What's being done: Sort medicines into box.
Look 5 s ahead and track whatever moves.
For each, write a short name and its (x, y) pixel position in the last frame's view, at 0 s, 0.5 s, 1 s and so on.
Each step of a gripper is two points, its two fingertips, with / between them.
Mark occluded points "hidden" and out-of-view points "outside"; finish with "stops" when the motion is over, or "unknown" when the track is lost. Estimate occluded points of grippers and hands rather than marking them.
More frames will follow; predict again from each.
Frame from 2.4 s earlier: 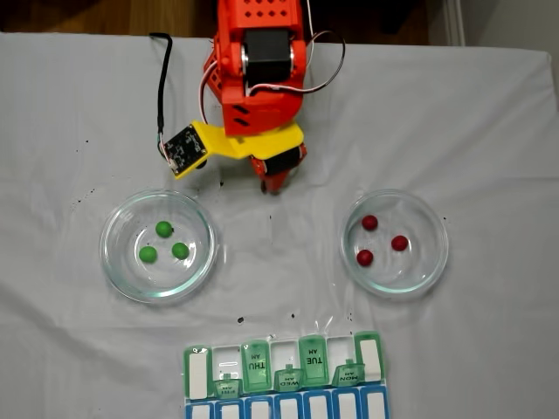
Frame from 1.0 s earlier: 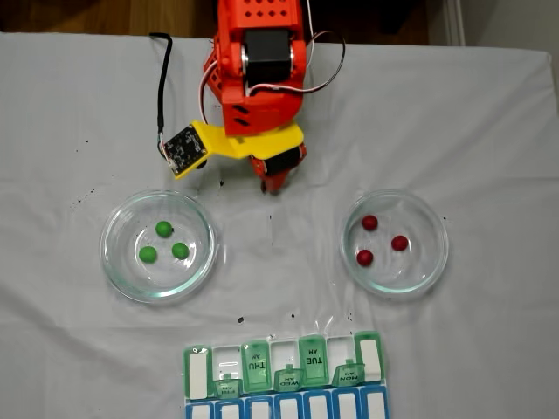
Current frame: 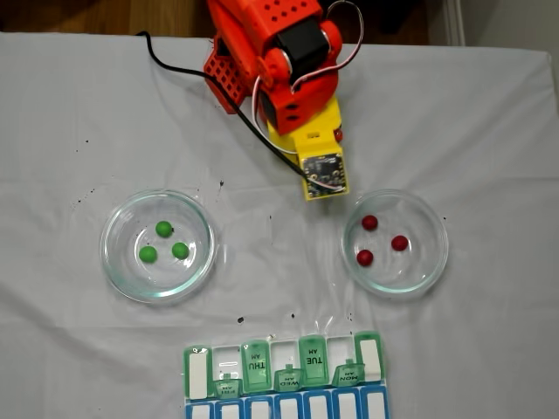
gripper: (290, 167)/(290, 167) (300, 180)/(300, 180) (333, 217)/(333, 217) (379, 237)/(379, 237) (404, 219)/(404, 219) (405, 238)/(412, 243) (399, 231)/(411, 241) (389, 227)/(402, 239) (387, 231)/(401, 244) (390, 235)/(403, 247) (383, 231)/(395, 243)

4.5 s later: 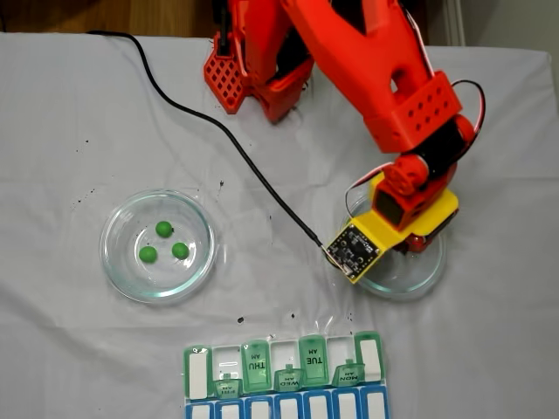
gripper: (390, 235)/(403, 247) (383, 231)/(395, 243) (383, 224)/(395, 236) (389, 218)/(401, 230) (389, 213)/(400, 224) (391, 212)/(397, 218) (399, 236)/(406, 243) (371, 307)/(377, 316) (348, 342)/(354, 351) (338, 323)/(344, 332) (333, 347)/(338, 356)

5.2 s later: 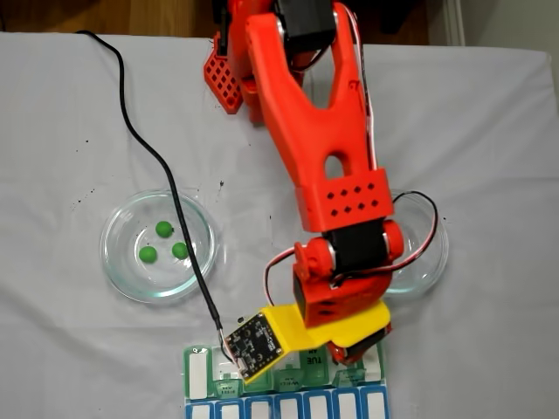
gripper: (332, 347)/(337, 356) (333, 344)/(349, 370) (333, 300)/(334, 302) (359, 250)/(359, 251) (380, 225)/(382, 227) (367, 215)/(379, 230) (366, 214)/(380, 231) (358, 211)/(371, 227) (357, 211)/(370, 228) (358, 208)/(371, 225) (362, 206)/(374, 222)

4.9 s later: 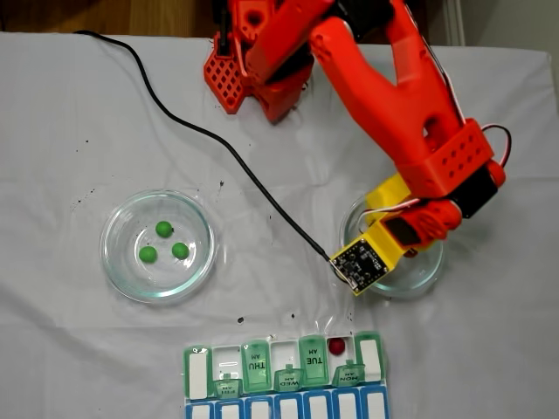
gripper: (362, 205)/(374, 222) (361, 204)/(367, 212) (364, 207)/(369, 214) (384, 268)/(391, 277) (304, 308)/(310, 318) (288, 341)/(293, 351) (276, 340)/(280, 349) (281, 362)/(286, 372) (282, 356)/(299, 387) (314, 308)/(315, 309) (397, 245)/(397, 245)

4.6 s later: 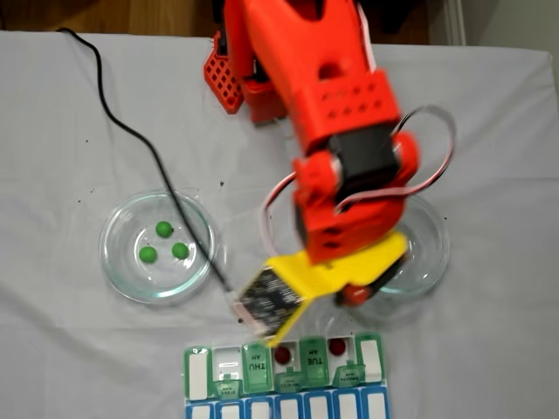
red pill: hidden hidden (365, 258) (366, 261) (367, 267) (370, 271) (373, 273) (373, 273) (368, 271) (370, 271) (372, 273)
gripper: (346, 298)/(347, 298) (394, 242)/(394, 242) (360, 238)/(360, 238) (360, 243)/(375, 263) (354, 253)/(367, 270) (354, 264)/(367, 280) (354, 272)/(367, 284) (354, 274)/(369, 286) (352, 271)/(375, 287) (349, 268)/(365, 280) (345, 275)/(363, 286)

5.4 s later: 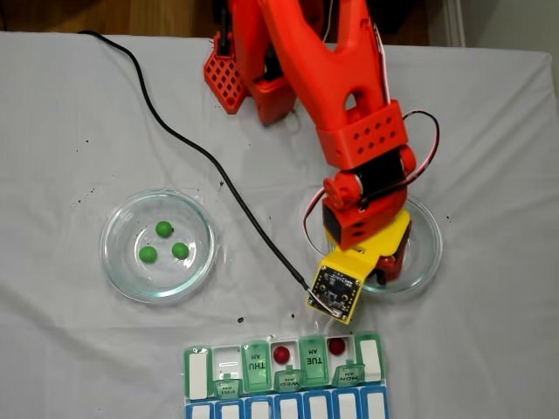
clear glass dish: (390, 244) (390, 244) (392, 244) (394, 244) (394, 244) (392, 241) (393, 237) (396, 237) (398, 233) (398, 233) (394, 243)
gripper: (340, 273)/(360, 283) (343, 279)/(352, 283) (350, 266)/(355, 269) (373, 249)/(373, 249) (366, 231)/(384, 243) (373, 211)/(392, 226) (386, 203)/(398, 215) (391, 197)/(403, 209) (387, 194)/(398, 206) (389, 196)/(395, 203) (408, 240)/(416, 247)

